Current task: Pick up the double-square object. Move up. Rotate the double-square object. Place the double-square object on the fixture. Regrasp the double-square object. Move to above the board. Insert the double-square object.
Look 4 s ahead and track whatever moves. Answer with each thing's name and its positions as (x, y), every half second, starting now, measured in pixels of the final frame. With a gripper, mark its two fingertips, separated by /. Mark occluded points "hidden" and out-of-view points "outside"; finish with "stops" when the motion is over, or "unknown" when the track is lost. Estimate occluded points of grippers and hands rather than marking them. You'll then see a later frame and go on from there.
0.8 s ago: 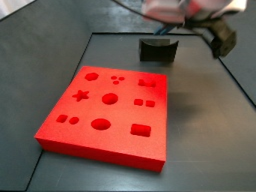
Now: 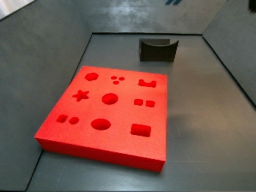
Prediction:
blue two-pronged double-square object: (174, 1) hidden hidden (128, 2) (127, 6) (144, 9) (161, 32) (162, 60) (150, 65)
gripper: outside outside outside outside outside outside (175, 28)/(153, 28) (176, 58)/(152, 57) (159, 69)/(137, 66)

